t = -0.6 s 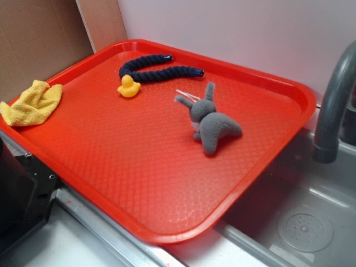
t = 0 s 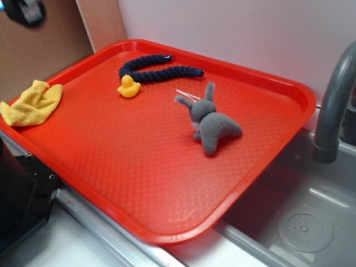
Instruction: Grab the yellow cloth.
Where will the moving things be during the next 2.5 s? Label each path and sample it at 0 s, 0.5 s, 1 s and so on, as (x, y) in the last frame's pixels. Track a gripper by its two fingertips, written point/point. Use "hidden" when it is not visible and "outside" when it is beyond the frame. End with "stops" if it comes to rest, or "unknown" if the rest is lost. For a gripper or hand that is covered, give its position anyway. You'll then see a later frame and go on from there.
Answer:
yellow cloth: (32, 105) (32, 105) (32, 105) (41, 102) (47, 81) (52, 33)
robot's right gripper: (0, 7)/(29, 19) (14, 68)/(47, 81) outside/(39, 99) (41, 102)/(69, 105) (46, 93)/(59, 96) (63, 34)/(73, 37)

